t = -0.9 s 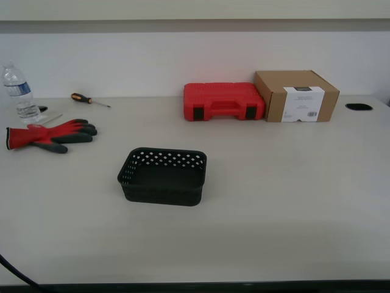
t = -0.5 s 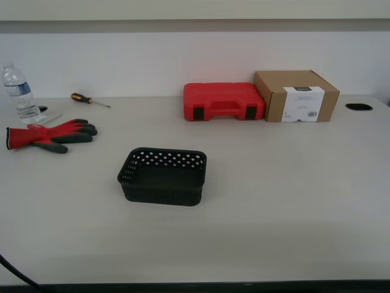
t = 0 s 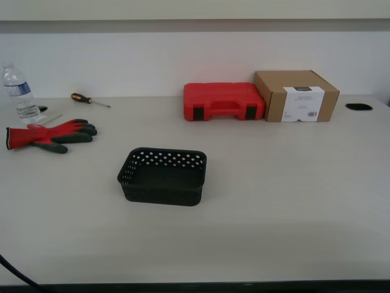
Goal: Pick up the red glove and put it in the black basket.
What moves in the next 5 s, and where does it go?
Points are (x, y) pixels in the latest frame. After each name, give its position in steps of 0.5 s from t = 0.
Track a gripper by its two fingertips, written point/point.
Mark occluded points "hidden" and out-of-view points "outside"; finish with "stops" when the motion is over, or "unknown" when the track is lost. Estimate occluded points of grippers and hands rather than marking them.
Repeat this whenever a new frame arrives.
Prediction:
red and black glove: (52, 136) (52, 136) (52, 136) (52, 136) (52, 136) (52, 136) (49, 136) (41, 136) (55, 127) (69, 118) (89, 105)
robot's left gripper: outside outside (20, 43)/(57, 48) outside/(10, 65) (1, 100)/(18, 100) (14, 119)/(45, 116) (43, 141)/(57, 138) (50, 157)/(52, 156) (56, 156)/(56, 156) (66, 118)/(66, 118) (81, 96)/(81, 96)

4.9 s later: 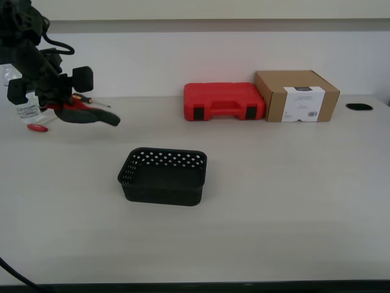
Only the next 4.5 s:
red and black glove: (80, 112) (116, 87) (162, 110) (162, 122) (155, 155) (152, 170) stops
robot's left gripper: (76, 106)/(77, 106) (108, 80)/(109, 80) (156, 99)/(156, 99) (156, 111)/(156, 111) (140, 112)/(171, 111) (146, 63)/(170, 62) outside/(133, 0) outside outside outside

